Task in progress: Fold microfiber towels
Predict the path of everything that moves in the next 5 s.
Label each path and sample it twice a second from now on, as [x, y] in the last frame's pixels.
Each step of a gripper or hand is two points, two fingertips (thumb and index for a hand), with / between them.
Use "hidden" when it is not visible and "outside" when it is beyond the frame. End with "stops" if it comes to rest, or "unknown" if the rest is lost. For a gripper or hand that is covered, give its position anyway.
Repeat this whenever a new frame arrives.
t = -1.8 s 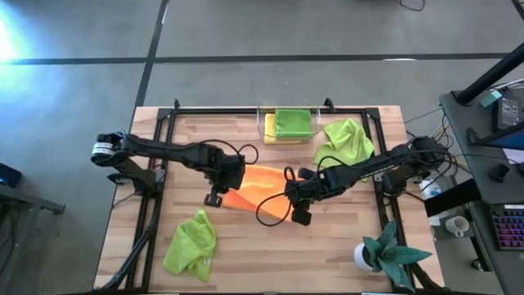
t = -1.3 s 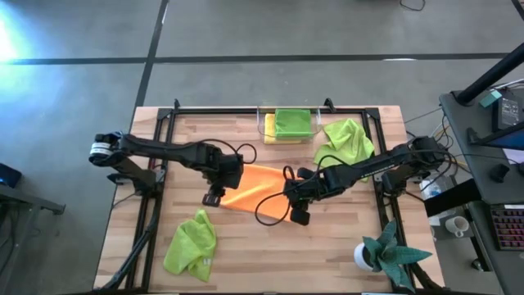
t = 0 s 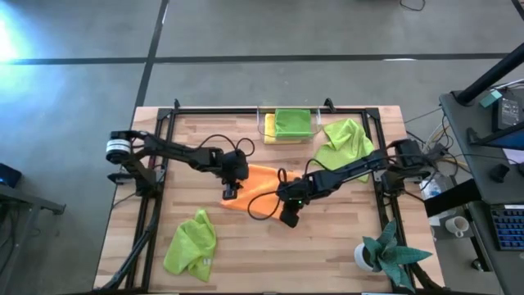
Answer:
orange microfiber towel: [262, 192] [264, 192] [264, 193] [265, 192] [267, 188] [271, 184] [274, 180] [274, 180] [274, 181] [278, 188] [284, 197]
robot's left gripper: [242, 181]/[241, 188] [241, 181]/[242, 187] [244, 181]/[244, 187] [234, 176]/[235, 183] [235, 172]/[236, 179] [232, 173]/[233, 180] [214, 162]/[215, 170] [211, 159]/[212, 166] [211, 160]/[212, 167] [217, 165]/[217, 172] [240, 180]/[238, 188]
robot's right gripper: [283, 209]/[283, 209] [297, 212]/[297, 212] [290, 208]/[290, 208] [289, 209]/[289, 209] [302, 192]/[302, 192] [297, 188]/[297, 188] [270, 193]/[270, 193] [251, 199]/[251, 199] [251, 208]/[251, 208] [270, 233]/[270, 233] [293, 237]/[293, 237]

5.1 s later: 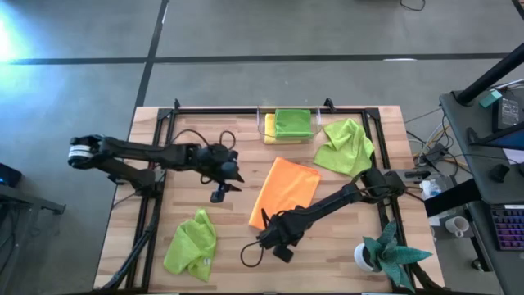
robot's left gripper: [243, 183]/[241, 190] [251, 198]/[248, 205] [248, 214]/[244, 221] [251, 220]/[247, 227] [251, 219]/[247, 226] [254, 220]/[250, 227] [255, 223]/[254, 225] [254, 220]/[254, 220] [256, 220]/[256, 220] [257, 221]/[257, 221] [262, 222]/[262, 222]
robot's right gripper: [293, 237]/[293, 237] [303, 228]/[303, 228] [310, 229]/[310, 229] [309, 232]/[309, 229] [304, 234]/[305, 231] [293, 240]/[294, 238] [288, 244]/[289, 241] [290, 245]/[292, 236] [289, 242]/[290, 232] [288, 231]/[289, 228] [291, 229]/[291, 228]

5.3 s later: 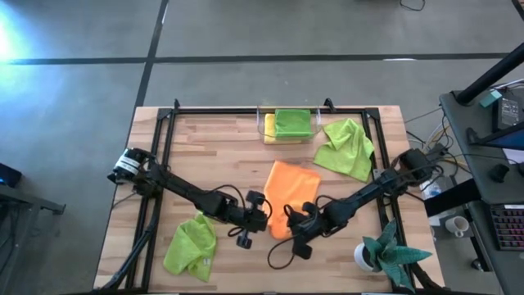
orange microfiber towel: [291, 202] [289, 221] [290, 231] [292, 228] [293, 223] [292, 219] [293, 219] [294, 218] [295, 216] stops
robot's left gripper: [266, 224]/[266, 224] [260, 245]/[260, 245] [257, 249]/[257, 250] [270, 232]/[270, 232] [274, 212]/[274, 212] [275, 199]/[275, 199] [277, 195]/[277, 195] [278, 191]/[278, 195] [278, 200]/[278, 207] [280, 205]/[280, 212] [281, 206]/[280, 213]
robot's right gripper: [294, 234]/[294, 234] [296, 251]/[296, 251] [300, 265]/[300, 265] [304, 255]/[304, 255] [313, 233]/[313, 233] [316, 220]/[316, 220] [318, 218]/[318, 218] [319, 218]/[319, 218] [317, 210]/[317, 210] [315, 208]/[316, 207] [312, 207]/[317, 204]

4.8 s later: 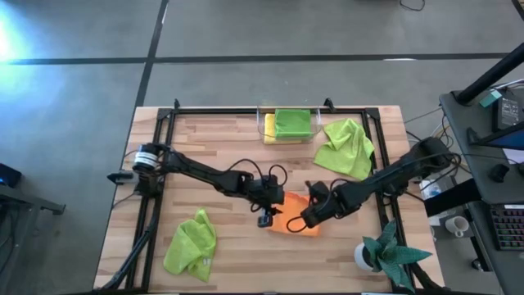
orange microfiber towel: [296, 214] [293, 211] [291, 211] [291, 211] [291, 211] [291, 211] [292, 210] [292, 210] [291, 209] [288, 208] [287, 198]
robot's left gripper: [283, 205]/[282, 212] [271, 204]/[271, 211] [274, 204]/[273, 211] [266, 217]/[263, 224] [265, 220]/[261, 227] [269, 221]/[266, 228] [269, 220]/[266, 227] [270, 220]/[269, 223] [272, 219]/[272, 219] [273, 214]/[273, 214] [275, 199]/[275, 199]
robot's right gripper: [313, 209]/[318, 205] [313, 210]/[318, 206] [304, 222]/[308, 218] [306, 236]/[308, 226] [301, 239]/[302, 229] [301, 236]/[302, 226] [301, 236]/[303, 225] [302, 233]/[304, 225] [302, 229]/[302, 229] [299, 229]/[299, 228] [301, 207]/[301, 207]

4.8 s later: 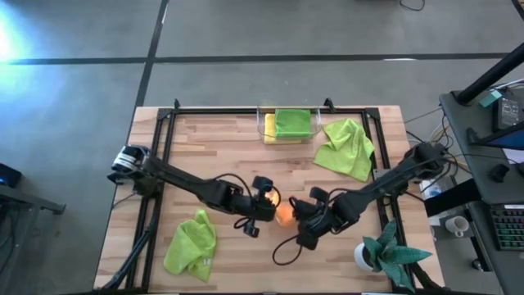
orange microfiber towel: [286, 208] [288, 183] [290, 157] [289, 129] [289, 107] [290, 95] [292, 84] [290, 94] [292, 102] [292, 112] [292, 119]
hand on the left: outside outside outside outside outside outside [257, 275]/[258, 264] [254, 275]/[255, 264] [253, 289]/[254, 279] outside outside
robot's left gripper: [274, 208]/[274, 208] [276, 187]/[276, 187] [281, 153]/[281, 153] [278, 122]/[278, 122] [279, 103]/[279, 103] [281, 88]/[281, 88] [281, 77]/[281, 77] [277, 86]/[278, 86] [276, 106]/[276, 106] [277, 125]/[277, 125] [275, 129]/[275, 129]
robot's right gripper: [299, 218]/[299, 218] [305, 188]/[305, 188] [304, 157]/[304, 157] [300, 125]/[300, 125] [300, 105]/[300, 105] [302, 90]/[302, 90] [303, 81]/[303, 81] [303, 92]/[303, 92] [307, 110]/[307, 110] [310, 122]/[310, 122] [309, 127]/[309, 127]

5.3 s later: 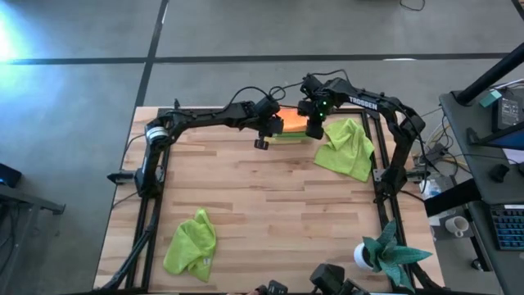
robot's left gripper: [276, 128]/[275, 129] [277, 120]/[276, 128] [261, 118]/[262, 126] [243, 140]/[245, 148] [237, 174]/[240, 182] [224, 204]/[228, 211] [204, 206]/[211, 209] [202, 211]/[210, 214] [204, 214]/[212, 217] [201, 214]/[208, 218] [199, 215]/[206, 218]
robot's right gripper: [308, 130]/[308, 127] [311, 127]/[312, 122] [316, 133]/[318, 129] [319, 158]/[321, 154] [312, 173]/[314, 169] [313, 184]/[313, 180] [312, 183]/[313, 179] [308, 180]/[309, 176] [307, 180]/[308, 176] stops

